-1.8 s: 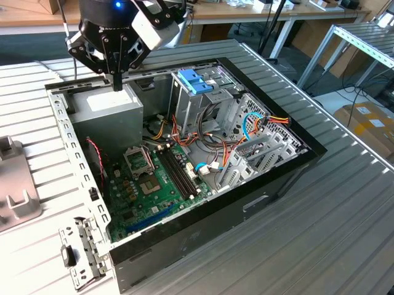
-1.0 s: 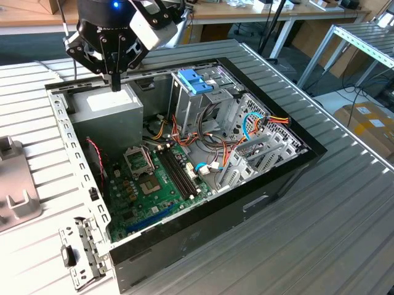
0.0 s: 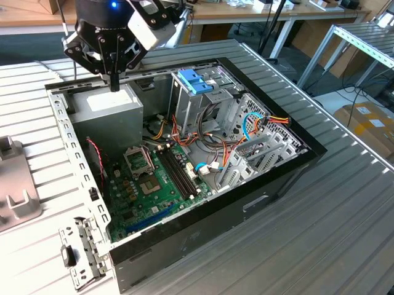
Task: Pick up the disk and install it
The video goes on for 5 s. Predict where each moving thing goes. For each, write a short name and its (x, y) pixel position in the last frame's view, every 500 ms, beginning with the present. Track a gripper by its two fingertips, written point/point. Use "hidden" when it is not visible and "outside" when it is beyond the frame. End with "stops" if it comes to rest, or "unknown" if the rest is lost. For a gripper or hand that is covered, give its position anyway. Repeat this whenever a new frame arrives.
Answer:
gripper: (116, 92)/(116, 92) (115, 92)/(115, 92) (115, 92)/(115, 92) (114, 92)/(114, 92) (114, 92)/(113, 92) (113, 93)/(112, 93) (112, 93)/(112, 93) (111, 93)/(111, 93) stops

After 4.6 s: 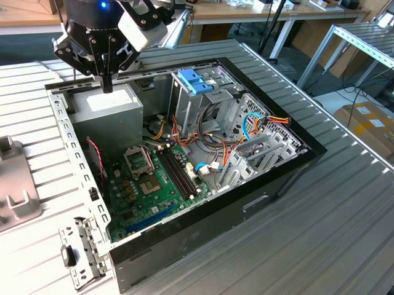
gripper: (109, 93)/(109, 93) (108, 93)/(108, 94) (107, 94)/(107, 94) (107, 94)/(106, 94) (106, 94)/(105, 94) (104, 94)/(104, 94) (103, 95)/(103, 95) (102, 95)/(102, 95) (101, 95)/(100, 95) stops

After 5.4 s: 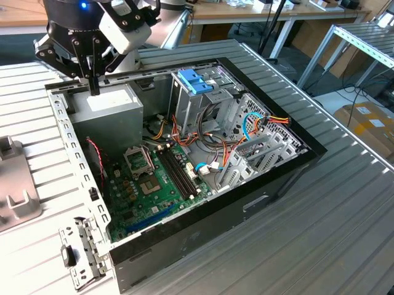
gripper: (96, 96)/(96, 96) (95, 96)/(94, 96) (93, 97)/(93, 97) (91, 97)/(91, 97) (89, 98)/(88, 98) (86, 98)/(86, 98) (84, 99)/(84, 99) (81, 99)/(81, 99) (79, 100)/(79, 100) (77, 100)/(76, 100) (74, 101)/(73, 101)

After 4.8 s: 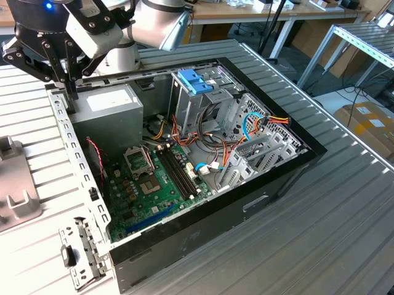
gripper: (75, 101)/(74, 101) (72, 101)/(72, 101) (71, 102)/(70, 102) (69, 102)/(68, 102) (67, 102)/(67, 102) (66, 102)/(66, 103) (64, 103)/(64, 103) (62, 103)/(62, 103) (60, 104)/(60, 104) (58, 104)/(58, 104) (55, 105)/(54, 105)

